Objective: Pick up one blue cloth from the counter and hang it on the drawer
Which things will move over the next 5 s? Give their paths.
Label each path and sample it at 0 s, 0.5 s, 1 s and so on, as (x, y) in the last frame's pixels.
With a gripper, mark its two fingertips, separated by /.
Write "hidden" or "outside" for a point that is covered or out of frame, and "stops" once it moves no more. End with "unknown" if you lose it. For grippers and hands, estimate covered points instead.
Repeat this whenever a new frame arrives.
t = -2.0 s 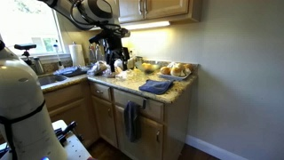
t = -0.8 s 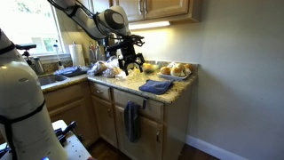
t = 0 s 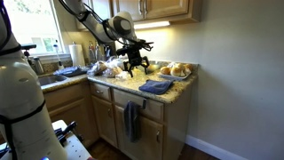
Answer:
gripper: (147, 74)/(133, 77) (151, 74)/(138, 77) (152, 75)/(140, 78) (152, 76)/(141, 79) (154, 77)/(144, 80) (156, 80)/(146, 83) (157, 81)/(148, 84) (155, 81)/(151, 83) (154, 78)/(153, 78) (152, 72)/(151, 73) (150, 71)/(149, 71)

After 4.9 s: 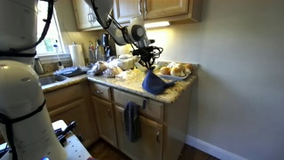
blue cloth pot holder: (153, 84) (143, 88) (141, 89) (138, 92) (129, 99) (126, 107) (130, 113) (130, 115) (131, 119) (133, 122) (134, 124)
gripper: (151, 70)/(150, 71) (145, 74)/(144, 74) (142, 76)/(141, 76) (140, 78)/(139, 78) (131, 85)/(130, 85) (127, 93)/(126, 93) (132, 100)/(131, 100) (132, 100)/(131, 100) (133, 105)/(132, 105) (135, 109)/(134, 109) (137, 108)/(136, 107)

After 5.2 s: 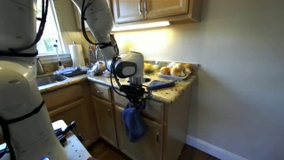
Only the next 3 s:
blue cloth pot holder: (134, 124) (136, 125) (136, 127) (139, 127) (142, 127) stops
gripper: (137, 108)/(136, 108) (138, 111)/(137, 111) (139, 113)/(138, 113) (139, 115)/(137, 115) (142, 115)/(136, 114) (146, 113)/(134, 111) (144, 106)/(131, 104)

